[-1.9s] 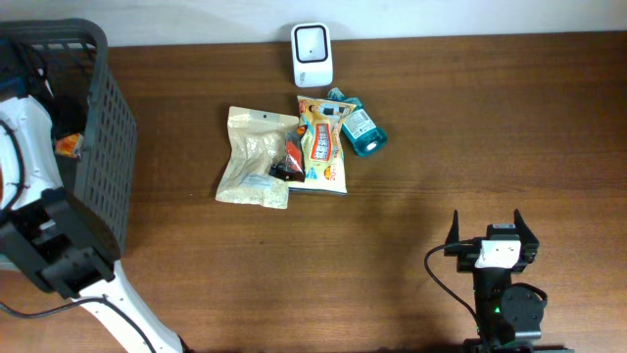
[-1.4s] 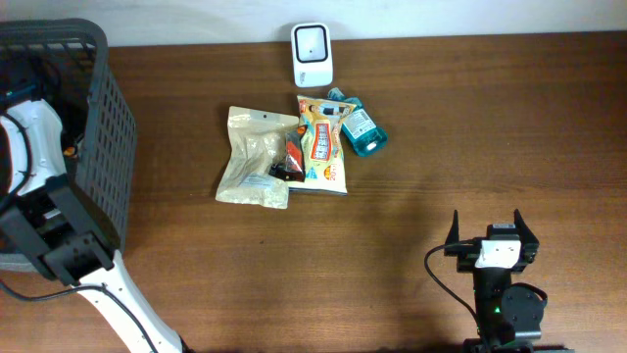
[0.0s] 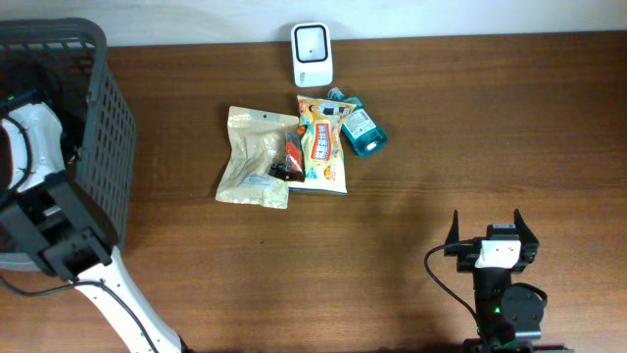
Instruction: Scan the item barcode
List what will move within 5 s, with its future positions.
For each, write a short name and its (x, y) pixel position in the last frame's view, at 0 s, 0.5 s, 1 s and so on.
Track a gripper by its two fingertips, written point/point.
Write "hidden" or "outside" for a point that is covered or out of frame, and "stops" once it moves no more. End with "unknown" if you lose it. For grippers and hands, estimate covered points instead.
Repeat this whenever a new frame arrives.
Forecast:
small orange pack: (62, 142) (34, 46) (204, 70) (261, 109) (275, 143) stops
robot's left gripper: (67, 153)/(68, 152) (27, 69)/(28, 67) (237, 90)/(239, 89) (288, 139)/(291, 139) (247, 137)/(293, 137) (214, 146)/(266, 145) (161, 184)/(228, 182) (167, 205)/(232, 206) (180, 191)/(243, 191) stops

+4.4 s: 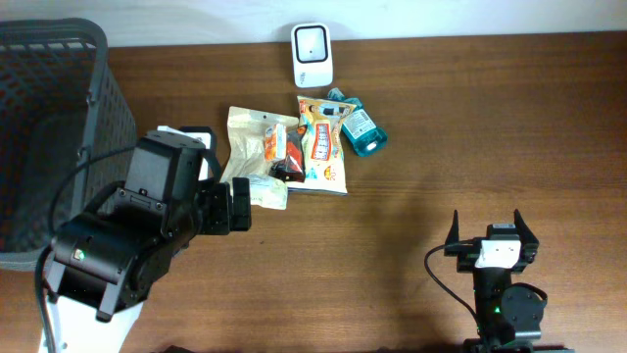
small orange pack: (275, 143) (275, 143) (275, 143) (275, 143) (275, 143) (275, 143) (275, 143) (275, 143) (265, 140) (252, 136) (252, 136)
beige pouch: (257, 158) (257, 158) (257, 158) (257, 158) (257, 158) (257, 158) (257, 158) (256, 158) (247, 150) (235, 137) (234, 136)
red and black packet: (289, 157) (289, 157) (289, 157) (289, 157) (289, 157) (289, 157) (289, 157) (288, 157) (276, 157) (258, 157) (258, 157)
yellow wet wipes pack: (321, 145) (321, 145) (321, 145) (321, 145) (321, 145) (321, 145) (321, 145) (321, 146) (309, 151) (293, 159) (295, 161)
robot's right gripper: (456, 213)/(511, 212) (456, 213)/(511, 212) (456, 211)/(512, 211) (404, 271)/(450, 221) (411, 191)/(459, 157) (335, 152)/(368, 144) (317, 149)/(354, 146) (314, 160)/(347, 159) (309, 173)/(322, 172) (291, 188)/(298, 187) (312, 137)/(352, 135)

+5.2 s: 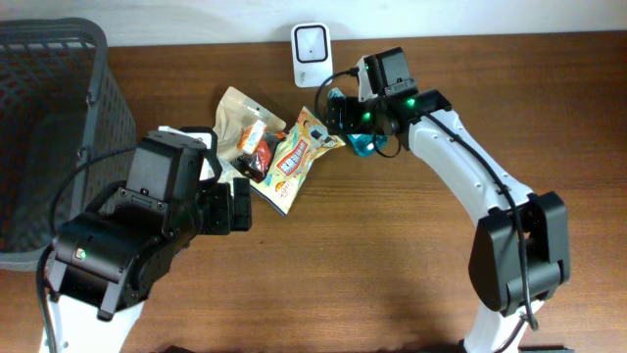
teal mouthwash bottle: (360, 125) (359, 124) (355, 124) (357, 123) (358, 123) (363, 127) (379, 147) (395, 168) (402, 176) stops
robot's right gripper: (325, 117)/(366, 117) (341, 117)/(380, 104) (348, 132)/(385, 117) (368, 154)/(407, 142) (355, 118)/(389, 96) (357, 134)/(381, 115) (378, 158)/(404, 147) (391, 158)/(426, 147) (373, 178)/(411, 162) (383, 180)/(419, 168) (389, 177)/(415, 169)

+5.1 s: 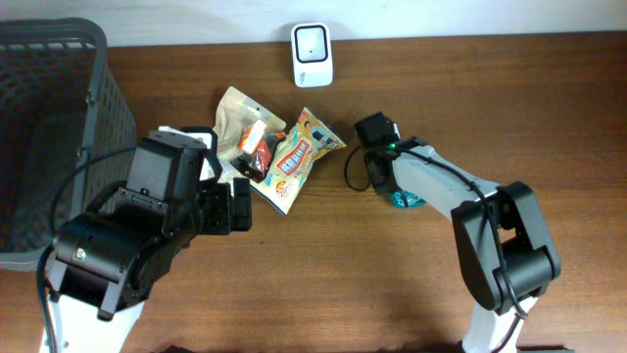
teal mouthwash bottle: (402, 176) (413, 169) (436, 168) (461, 176) (471, 179) (471, 179) (452, 176) (404, 116) (354, 65) (315, 47) (315, 49)
robot's right gripper: (391, 177)/(414, 169) (400, 164)/(411, 161) (435, 153)/(445, 155) (458, 177)/(497, 191) (446, 173)/(487, 186) (453, 177)/(493, 190) (453, 179)/(478, 187) (389, 121)/(415, 123) (332, 45)/(354, 52) (303, 46)/(323, 54) (312, 43)/(334, 49)

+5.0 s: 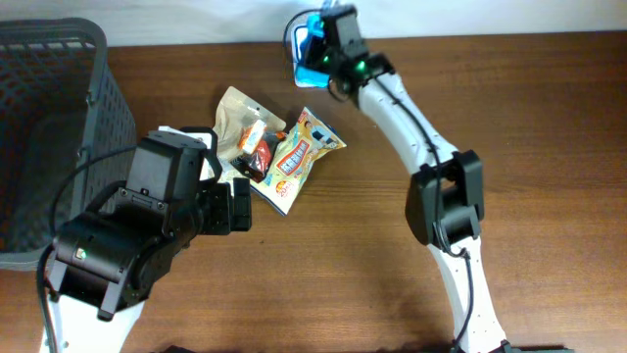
small orange pack: (252, 136) (252, 136) (252, 136) (252, 136) (252, 136) (252, 136) (252, 136) (252, 136) (252, 136) (251, 131) (251, 123)
red and black packet: (258, 157) (258, 157) (258, 157) (258, 157) (258, 157) (258, 157) (258, 157) (258, 157) (258, 157) (261, 150) (266, 140)
yellow wet wipes pack: (296, 161) (296, 161) (296, 161) (296, 161) (296, 161) (296, 161) (296, 161) (296, 161) (296, 161) (305, 166) (320, 175)
teal mouthwash bottle: (315, 49) (509, 54) (585, 149) (608, 175) (617, 181) stops
robot's right gripper: (312, 43)/(334, 49) (515, 44)/(537, 60) (600, 152)/(611, 173) outside outside (578, 185)/(579, 185) (604, 189)/(604, 189) (613, 129)/outside (415, 77)/(438, 84) (314, 127)/(314, 127) (345, 163)/(345, 163)

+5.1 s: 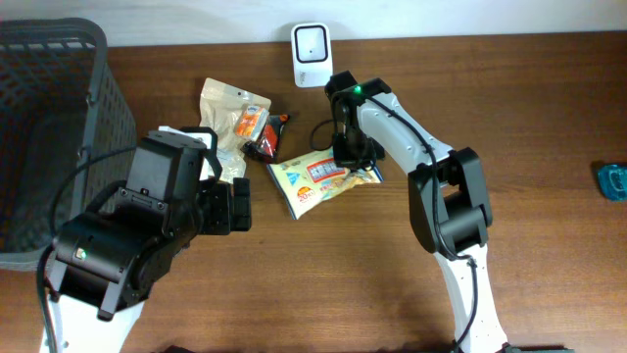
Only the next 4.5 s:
yellow wet wipes pack: (322, 176) (329, 178) (331, 180) (351, 192) (352, 191) (352, 191) (352, 191) (352, 191) (352, 191) (319, 191)
robot's left gripper: (181, 191)/(243, 191) (181, 191)/(243, 191) (181, 191)/(243, 191) (181, 191)/(243, 191) (181, 191)/(243, 191) (182, 190)/(244, 191) (189, 177)/(251, 177) (270, 163)/(270, 163) (328, 170)/(328, 170) (284, 180)/(284, 180)
robot's right gripper: (356, 167)/(356, 167) (348, 145)/(348, 145) (325, 181)/(326, 181) (371, 161)/(372, 161) (383, 195)/(383, 195) (410, 130)/(462, 136) (427, 126)/(455, 130) (426, 148)/(427, 148) (379, 181)/(380, 181) (407, 193)/(407, 193)

